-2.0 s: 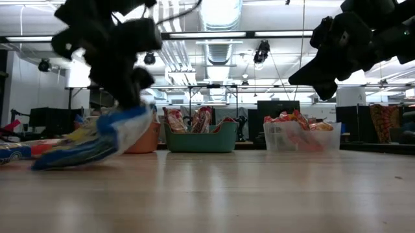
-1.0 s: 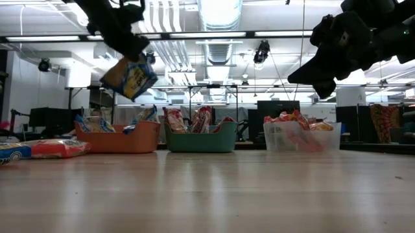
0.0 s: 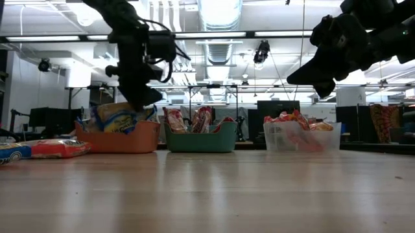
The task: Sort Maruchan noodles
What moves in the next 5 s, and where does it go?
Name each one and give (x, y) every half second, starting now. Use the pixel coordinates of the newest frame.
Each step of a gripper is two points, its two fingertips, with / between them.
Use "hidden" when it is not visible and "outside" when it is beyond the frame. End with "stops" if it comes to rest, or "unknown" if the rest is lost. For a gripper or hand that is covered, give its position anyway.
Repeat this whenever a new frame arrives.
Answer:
blue and yellow noodle packet: (117, 120) (113, 124) (113, 124) (113, 124) (112, 125) (120, 121) (126, 121) (127, 122) (118, 125) (115, 127) (114, 127)
robot's left gripper: (134, 109)/(136, 111) (131, 93)/(134, 97) (113, 99)/(119, 103) (116, 105)/(123, 105) (107, 119)/(110, 120) (125, 112)/(125, 112) (136, 113)/(136, 113) (139, 121)/(139, 121) (132, 107)/(132, 107) (131, 122)/(131, 122) (141, 93)/(141, 93)

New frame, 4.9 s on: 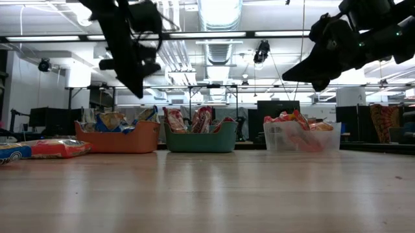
red noodle packet: (57, 148) (57, 148) (57, 148) (68, 148) (79, 149) (81, 150) (81, 150) (91, 150) (108, 150) (112, 150) (133, 151)
robot's left gripper: (139, 98)/(139, 98) (112, 95)/(112, 95) (48, 115)/(48, 115) (68, 147)/(68, 147) (123, 107)/(123, 107) (101, 131)/(101, 131) (104, 124)/(104, 124) (113, 144)/(113, 144) (149, 118)/(149, 118) (98, 135)/(98, 135) (127, 142)/(127, 142)
robot's right gripper: (283, 77)/(283, 77) (280, 72)/(280, 72) (275, 58)/(275, 58) (270, 45)/(270, 45) (269, 38)/(269, 38) (271, 47)/(271, 47) (271, 46)/(271, 46) (271, 46)/(271, 46) (272, 51)/(272, 51) (273, 55)/(273, 55) (273, 55)/(273, 55)

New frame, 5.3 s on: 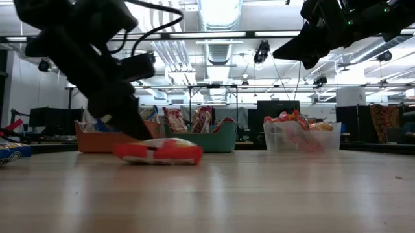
red noodle packet: (158, 151) (189, 152) stops
robot's left gripper: (151, 141)/(151, 141) (176, 135)/(176, 135) (153, 123)/(153, 123) (149, 115)/(149, 115) (169, 131)/(169, 131) (176, 143)/(176, 143) (164, 124)/(164, 124) (155, 128)/(155, 128) stops
robot's right gripper: (273, 55)/(273, 55) (273, 55)/(273, 55) (274, 57)/(274, 57) (273, 73)/(273, 73) (248, 92)/(248, 92) (242, 127)/(242, 127) (227, 125)/(237, 140) (219, 115)/(232, 137) (216, 113)/(228, 133) (211, 106)/(223, 127) (205, 140)/(219, 156)

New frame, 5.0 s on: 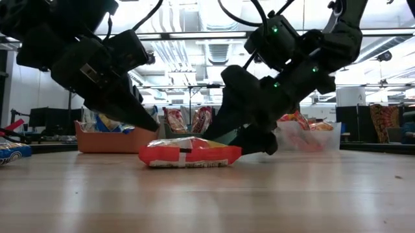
red noodle packet: (190, 153) (189, 153) (183, 152) (177, 149) (177, 147) (178, 145) (179, 144) (191, 125) (220, 101) (256, 106) (291, 111)
robot's left gripper: (156, 127)/(156, 127) (149, 135)/(149, 135) (148, 139)/(148, 139) (147, 167)/(147, 167) (147, 168)/(147, 168) (148, 166)/(148, 166) (151, 157)/(151, 157) (139, 122)/(139, 122) (146, 47)/(146, 47) (147, 35)/(147, 35) (147, 36)/(147, 36)
robot's right gripper: (205, 140)/(219, 156) (198, 131)/(211, 151) (200, 123)/(212, 151) (202, 127)/(217, 156) (192, 129)/(208, 156) (180, 134)/(192, 155) (185, 135)/(189, 143) (187, 128)/(189, 131) (233, 75)/(234, 76) (298, 79)/(300, 79) (307, 104)/(308, 104)

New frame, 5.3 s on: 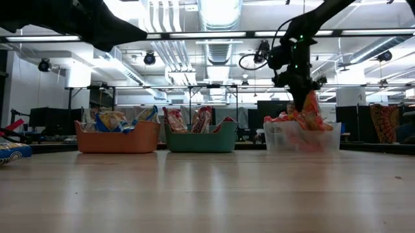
robot's left gripper: (146, 36)/(146, 36) (144, 45)/(144, 45) (143, 47)/(143, 47) (143, 48)/(143, 48) (144, 48)/(144, 48) (144, 48)/(144, 48) (144, 48)/(144, 48) (143, 44)/(143, 44) (148, 53)/(148, 53) outside outside
robot's right gripper: (300, 110)/(301, 110) (304, 117)/(307, 116) (306, 113)/(308, 112) (307, 119)/(308, 119) (303, 98)/(307, 97) (314, 118)/(314, 118) (317, 93)/(317, 93) (300, 72)/(300, 72) (291, 33)/(291, 33) stops

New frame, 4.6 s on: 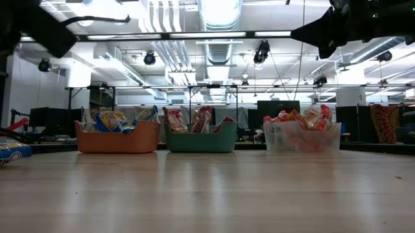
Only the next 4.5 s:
blue and yellow noodle packet: (6, 153) (6, 153) (6, 153) (64, 155) (102, 155) (102, 155) (107, 145) (117, 120) (127, 95) (127, 79)
robot's left gripper: outside (9, 139)/(9, 139) (16, 81)/(16, 81) (27, 146)/(27, 146) (111, 47)/(111, 47) (101, 104)/(101, 103) (93, 132)/(92, 124) (95, 159)/(96, 157) (110, 114)/(110, 114) (118, 54)/(119, 54)

